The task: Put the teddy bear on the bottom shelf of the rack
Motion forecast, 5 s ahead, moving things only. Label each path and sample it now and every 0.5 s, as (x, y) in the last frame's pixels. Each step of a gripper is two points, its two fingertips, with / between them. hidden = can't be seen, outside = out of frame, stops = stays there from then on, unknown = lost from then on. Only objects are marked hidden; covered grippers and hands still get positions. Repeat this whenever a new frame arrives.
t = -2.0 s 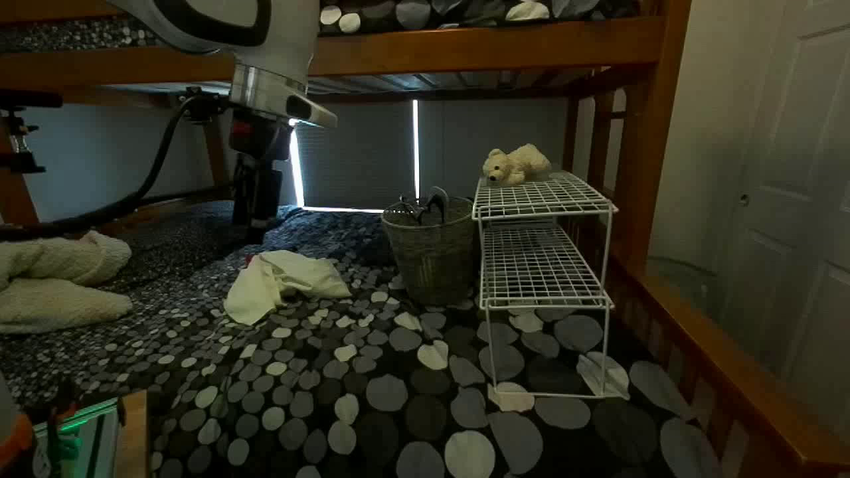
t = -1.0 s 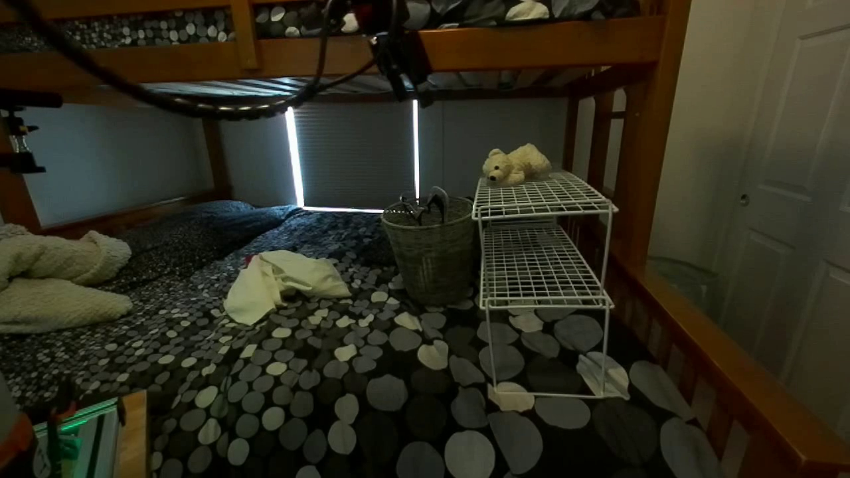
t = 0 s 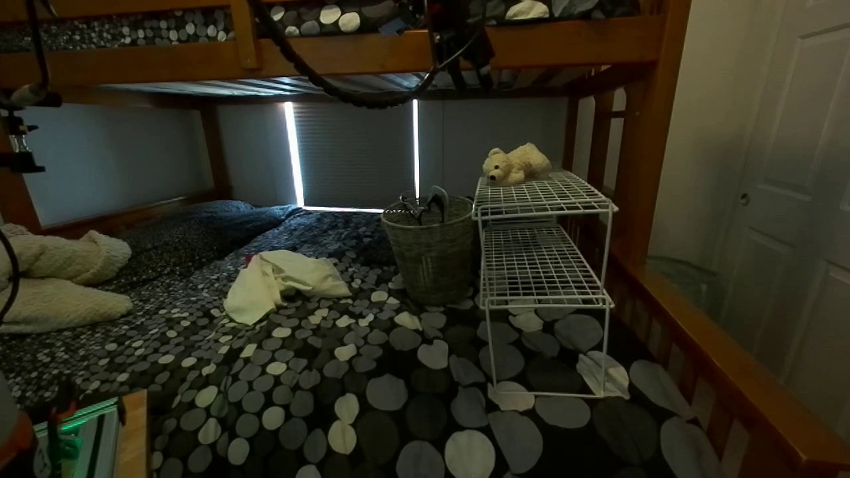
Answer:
cream teddy bear: (517, 165) (517, 165) (517, 165) (517, 165) (517, 165) (521, 165) (526, 163) (523, 143) (483, 133) (437, 140) (387, 158)
gripper: (490, 88)/(465, 91) (480, 114)/(462, 109) (489, 148)/(471, 142) (493, 155)/(471, 150) (506, 159)/(483, 157) (508, 169)/(496, 169) (509, 165)/(504, 165) (515, 138)/(510, 137) (466, 122)/(461, 120) (422, 132)/(417, 130) (368, 145)/(362, 142)

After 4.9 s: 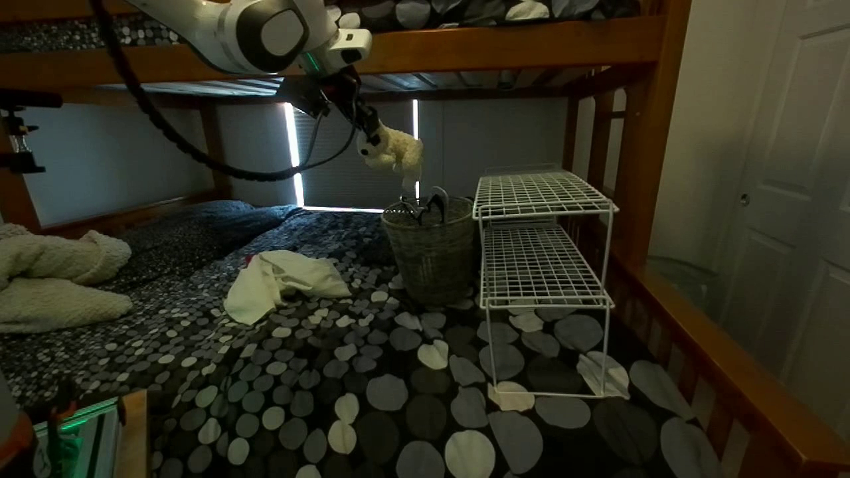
cream teddy bear: (393, 151) (372, 178) (417, 220) (467, 258) (482, 239) (484, 242) (492, 244) (497, 244) (505, 251) (509, 262) (508, 269)
gripper: (377, 143)/(372, 140) (356, 167)/(351, 163) (385, 216)/(383, 211) (450, 245)/(448, 240) (464, 224)/(462, 221) (461, 234)/(461, 232) (466, 234)/(467, 232) (476, 231)/(477, 230) (479, 240)/(480, 239) (487, 254)/(487, 253) (484, 253)/(486, 251)

